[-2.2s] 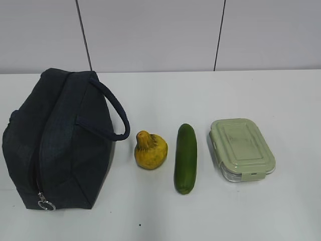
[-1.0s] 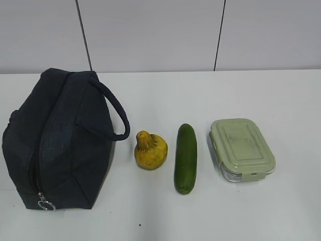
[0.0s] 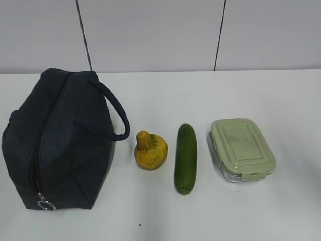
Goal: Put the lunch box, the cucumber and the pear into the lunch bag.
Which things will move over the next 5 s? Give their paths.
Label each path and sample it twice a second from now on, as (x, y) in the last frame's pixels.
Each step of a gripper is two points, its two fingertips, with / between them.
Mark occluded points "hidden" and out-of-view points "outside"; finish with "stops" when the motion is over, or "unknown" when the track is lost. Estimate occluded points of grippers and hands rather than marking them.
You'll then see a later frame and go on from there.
robot's right gripper: outside (285, 112)/(309, 111) (276, 102)/(289, 110) (270, 122)/(281, 130) (260, 134)/(273, 145) (253, 140)/(265, 151) (251, 138)/(261, 148) (252, 139)/(261, 148) stops

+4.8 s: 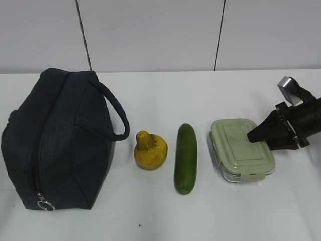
dark blue lunch bag: (60, 140) (60, 140) (63, 141) (69, 140) (75, 139) (93, 131) (96, 134) stops
green-lidded lunch box: (242, 149) (242, 149) (242, 149) (242, 149) (242, 149) (242, 149) (241, 147) (238, 141) (232, 119) (205, 84) (155, 52)
robot's left gripper: outside outside (17, 127)/(30, 125) (14, 135)/(26, 134) (39, 129)/(39, 129) (67, 111)/(67, 111) (76, 121)/(76, 121) stops
robot's right gripper: (253, 140)/(260, 147) (253, 140)/(260, 147) (253, 140)/(260, 147) (253, 140)/(260, 147) (253, 140)/(260, 147) (252, 139)/(259, 147) (251, 137)/(258, 145) (251, 129)/(259, 136) (242, 110)/(250, 118) (220, 74)/(227, 84) (168, 28)/(175, 43)

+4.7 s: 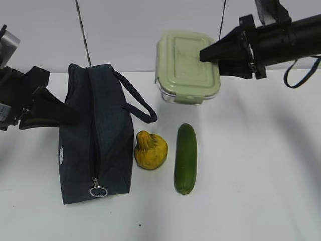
dark blue lunch bag: (97, 135) (98, 134) (98, 134) (100, 135) (105, 134) (105, 132) (94, 129) (84, 135) stops
green-lidded lunch box: (188, 67) (129, 39) (99, 34) (107, 62) (125, 101) (130, 125) (106, 117) (95, 133) (95, 138) (96, 138) (97, 139)
green cucumber: (186, 159) (186, 159) (186, 159) (186, 159) (189, 159) (192, 160) stops
yellow pear: (150, 150) (150, 150) (151, 150) (152, 151) (159, 154) (164, 157) stops
robot's left gripper: (77, 119)/(77, 119) (77, 119)/(77, 119) (78, 116)/(78, 116) (79, 116)/(79, 116) (79, 117)/(79, 117) (82, 114)/(82, 114) (83, 112)/(83, 112) stops
robot's right gripper: (200, 55)/(207, 66) (144, 8)/(151, 25) (124, 19)/(132, 36) (127, 54)/(135, 67) (139, 100)/(150, 108) (136, 110)/(149, 114) (109, 86)/(123, 90) (93, 114)/(108, 115) (100, 118)/(119, 116) (144, 69)/(161, 61) (182, 76)/(197, 69)

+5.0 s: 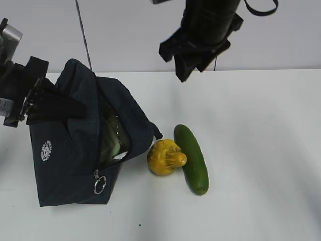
green cucumber: (192, 160) (192, 160) (192, 160) (192, 151) (192, 140) (192, 128) (173, 123) (146, 120) (119, 118) (111, 124) (107, 129)
robot's right gripper: (182, 76)/(197, 69) (195, 150)/(212, 140) (184, 165)/(205, 153) (186, 180)/(206, 168) (193, 181)/(207, 172) (200, 162)/(213, 152) (191, 118)/(206, 109) (120, 110)/(137, 108) (116, 141)/(132, 142) (98, 134)/(114, 134) (99, 134)/(121, 130)

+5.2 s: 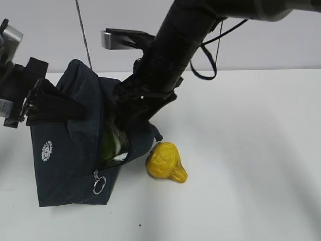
robot's right gripper: (123, 123)/(143, 115) (161, 103)/(180, 93) (194, 163)/(209, 149) (181, 169)/(195, 149) (177, 184)/(192, 164) (171, 183)/(186, 163) (169, 180)/(184, 161) (170, 183)/(184, 163) (171, 187)/(184, 169) (176, 186)/(183, 175) (178, 186)/(185, 176)

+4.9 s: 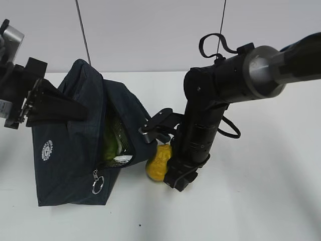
green cucumber: (107, 131) (107, 131) (107, 131) (107, 131) (107, 131) (107, 131) (107, 131) (107, 132) (109, 131) (116, 125) (117, 124)
yellow pear: (165, 164) (168, 158) (172, 152) (175, 146) (146, 126) (117, 105) (109, 106) (103, 108) (103, 117) (106, 131) (107, 135)
robot's right gripper: (177, 187)/(185, 177) (185, 189)/(192, 179) (190, 186)/(197, 175) (194, 172)/(201, 161) (159, 139)/(169, 130) (125, 131)/(135, 124) (126, 123)/(135, 116) (109, 135)/(119, 127) (104, 140)/(121, 123) (127, 114)/(145, 102) (136, 112)/(154, 107)

